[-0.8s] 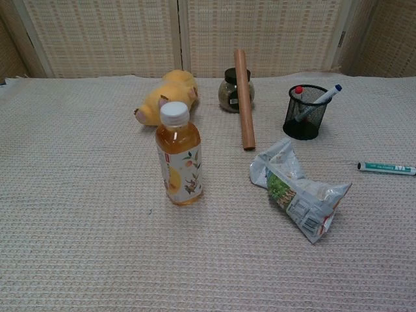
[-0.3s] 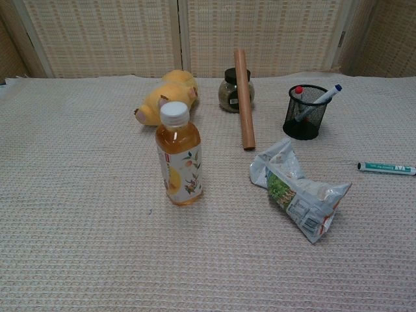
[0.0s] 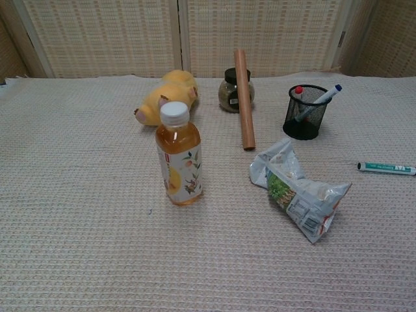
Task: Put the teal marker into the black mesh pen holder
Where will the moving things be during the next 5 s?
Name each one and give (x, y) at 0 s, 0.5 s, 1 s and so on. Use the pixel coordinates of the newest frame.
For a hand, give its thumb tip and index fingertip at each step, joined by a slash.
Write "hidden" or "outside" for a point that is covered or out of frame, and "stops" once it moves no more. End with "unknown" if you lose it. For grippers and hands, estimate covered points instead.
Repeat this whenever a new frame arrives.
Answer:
teal marker: (395, 169) (395, 169) (395, 169) (395, 169) (395, 169) (395, 170) (391, 158) (375, 105) (350, 42) (327, 46) (310, 82)
five-fingered robot hand: outside outside outside (394, 174)/(376, 150) (380, 181)/(366, 161) (377, 177)/(370, 162) (371, 160)/(370, 149) (359, 101)/(359, 88) (341, 33)/(343, 19) (320, 36)/(323, 24) (306, 60)/(303, 47)

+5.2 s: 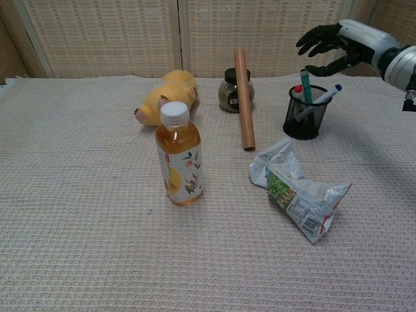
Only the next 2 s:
five-fingered robot hand: (307, 67)/(300, 53) (321, 39)/(324, 21) (408, 66)/(395, 29) outside outside

